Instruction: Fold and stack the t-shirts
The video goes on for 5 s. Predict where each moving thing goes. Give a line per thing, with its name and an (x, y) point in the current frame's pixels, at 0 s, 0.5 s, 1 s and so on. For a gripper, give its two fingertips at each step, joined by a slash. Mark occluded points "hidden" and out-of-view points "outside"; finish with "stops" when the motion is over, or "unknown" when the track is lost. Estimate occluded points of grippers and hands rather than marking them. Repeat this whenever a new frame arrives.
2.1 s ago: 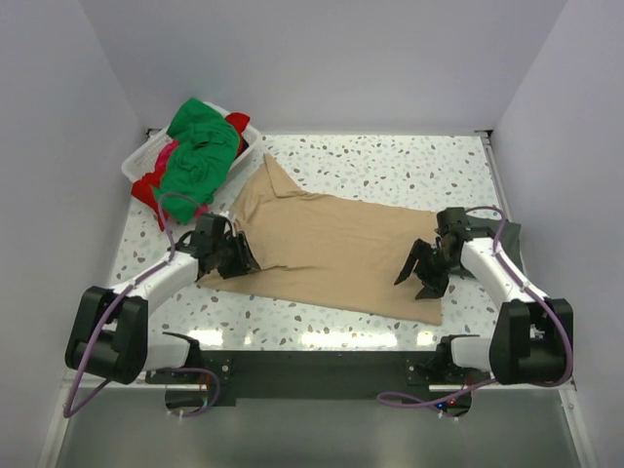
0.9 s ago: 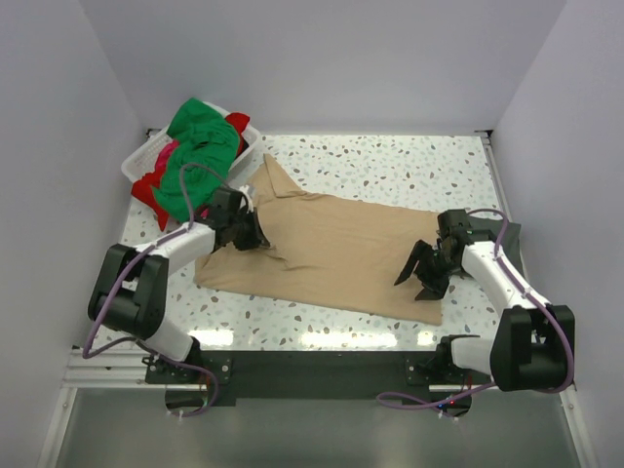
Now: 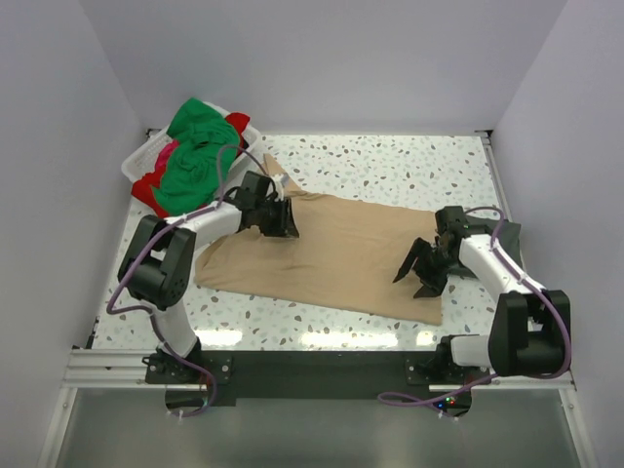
tan t-shirt: (322, 248) (322, 248) (320, 249) (313, 267) (315, 279) stops
robot's left gripper: (290, 235)/(298, 235) (263, 220)/(280, 217) (246, 251)/(263, 245) (234, 278)/(253, 266) (223, 264)/(243, 252) (206, 246)/(223, 239) (211, 260)/(222, 256) (209, 260)/(210, 259) (208, 249)/(210, 248) (193, 248)/(204, 245) (207, 220)/(222, 215)
robot's right gripper: (395, 281)/(413, 295) (386, 257)/(405, 269) (364, 265)/(383, 275) (363, 279)/(382, 289) (369, 293)/(390, 302) (369, 286)/(389, 294) (369, 285)/(389, 294) (370, 286)/(390, 295) (370, 287)/(390, 295) (370, 287)/(391, 295) (371, 272)/(393, 278)

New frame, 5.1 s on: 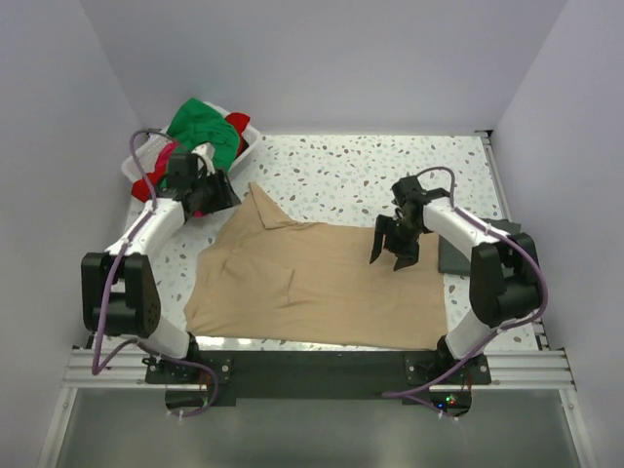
robot's left gripper: (225, 206)/(239, 202) (252, 185)/(265, 183) (247, 180)/(260, 178) (250, 184)/(259, 182) (253, 184)/(253, 184) (247, 181)/(247, 181) (239, 175)/(239, 175) (239, 176)/(239, 176) (240, 175)/(240, 175) (240, 175)/(240, 175) (245, 172)/(245, 172)
robot's right gripper: (371, 262)/(393, 269) (372, 248)/(394, 254) (371, 244)/(393, 250) (371, 242)/(393, 249) (382, 238)/(404, 246) (408, 226)/(429, 233) (413, 222)/(434, 229) (418, 219)/(432, 224) (425, 219)/(436, 223) (427, 225)/(434, 228) (430, 226)/(430, 226)

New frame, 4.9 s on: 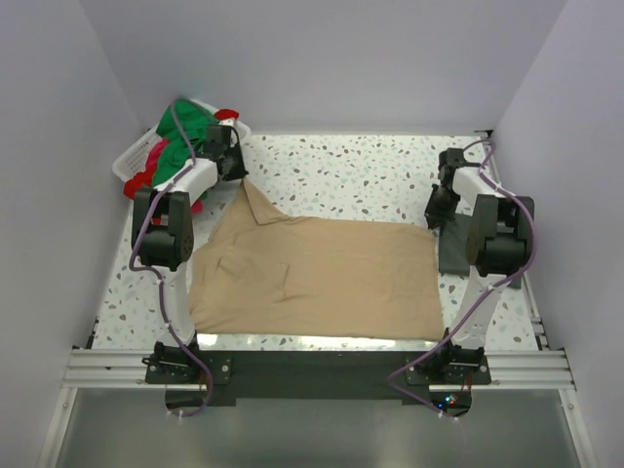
tan t-shirt: (310, 273) (309, 246) (309, 249) (309, 256) (307, 264) stops
robot's left gripper: (244, 174)/(244, 174) (249, 137)/(249, 137) (237, 170)/(237, 170) (220, 191)/(220, 191) (207, 195)/(207, 195) (214, 224)/(214, 224) (205, 231)/(205, 231) (204, 232)/(204, 232) (206, 230)/(206, 230) (206, 233)/(206, 233) (209, 255)/(209, 255)
robot's right gripper: (431, 228)/(431, 228) (429, 207)/(429, 207) (431, 207)/(431, 207) (430, 226)/(430, 226) (432, 239)/(432, 239) (413, 247)/(430, 249) (301, 245)/(313, 242) (245, 265)/(255, 262) (243, 259)/(252, 256) (253, 256)/(253, 256) (265, 258)/(265, 258)

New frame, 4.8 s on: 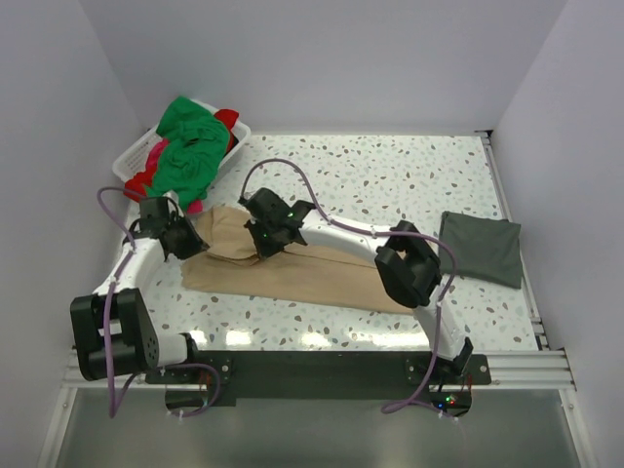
tan t-shirt: (306, 265) (306, 265) (306, 265) (306, 265) (306, 265) (306, 265) (306, 265) (306, 265) (308, 263) (321, 254) (332, 246)
robot's left gripper: (207, 247)/(207, 247) (214, 266)/(214, 266) (217, 274)/(217, 274) (218, 278)/(218, 278) (218, 279)/(218, 279) (218, 281)/(218, 281) (212, 292)/(225, 283) (216, 261)/(233, 249) (235, 258)/(252, 248) (253, 229)/(269, 224) (278, 188)/(293, 184)
robot's right gripper: (260, 256)/(260, 256) (276, 271)/(276, 271) (276, 277)/(278, 275) (263, 277)/(271, 273) (261, 274)/(263, 273) (269, 276)/(269, 276) (276, 279)/(276, 279) (281, 265)/(299, 258) (353, 251)/(372, 251) (358, 261)/(378, 263) (357, 273)/(376, 279)

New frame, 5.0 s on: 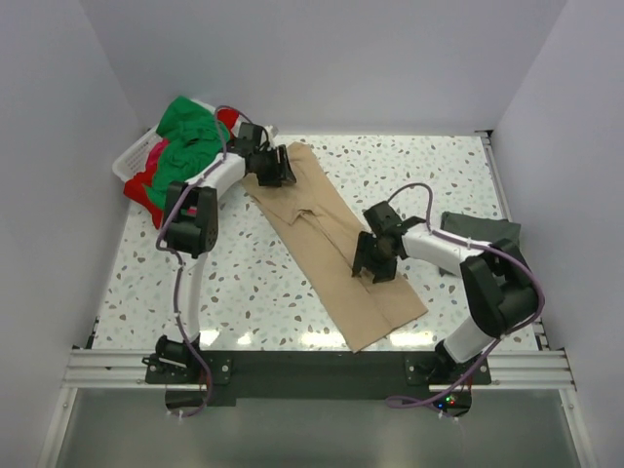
tan t-shirt: (332, 246) (323, 243) (316, 240) (316, 240) (316, 240) (316, 240) (316, 240) (316, 240) (316, 240) (315, 229) (314, 216)
robot's left gripper: (281, 184)/(295, 181) (299, 171)/(310, 169) (305, 170)/(317, 169) (303, 211)/(319, 213) (269, 297)/(286, 295) (262, 326)/(279, 324) (272, 332)/(283, 331) (277, 337)/(281, 337) (279, 333)/(279, 333) (281, 302)/(281, 302) (276, 266)/(276, 266)
robot's right gripper: (353, 275)/(372, 281) (322, 283)/(342, 289) (319, 280)/(340, 283) (364, 329)/(383, 329) (359, 329)/(372, 330) (357, 334)/(363, 335) (358, 335)/(362, 335) (358, 335)/(361, 335) (362, 334)/(363, 334) (358, 296)/(359, 296) (356, 260)/(357, 260)

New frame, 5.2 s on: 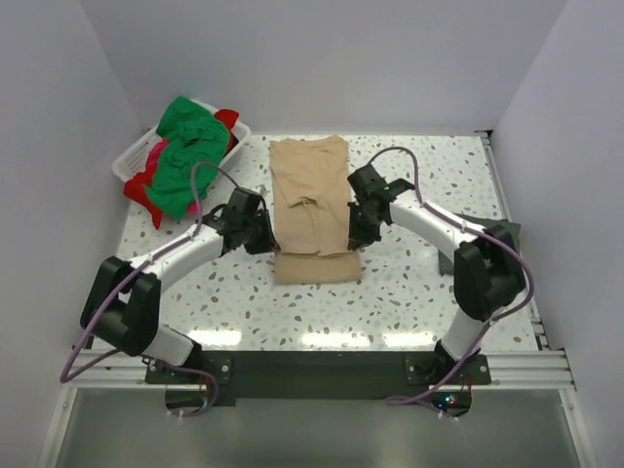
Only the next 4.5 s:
tan t-shirt: (314, 212) (313, 201) stops
robot's left gripper: (278, 248)/(278, 248) (276, 209)/(276, 209) (272, 202)/(282, 199) (268, 204)/(284, 202) (290, 242)/(304, 244) (278, 240)/(293, 242) (267, 253)/(277, 252) (266, 260)/(275, 259) (269, 259)/(277, 257) (272, 256)/(280, 255)
robot's right gripper: (351, 247)/(352, 248) (344, 213)/(344, 213) (340, 203)/(345, 204) (332, 198)/(346, 201) (313, 214)/(327, 216) (334, 236)/(348, 238) (350, 247)/(360, 249) (353, 254)/(361, 255) stops

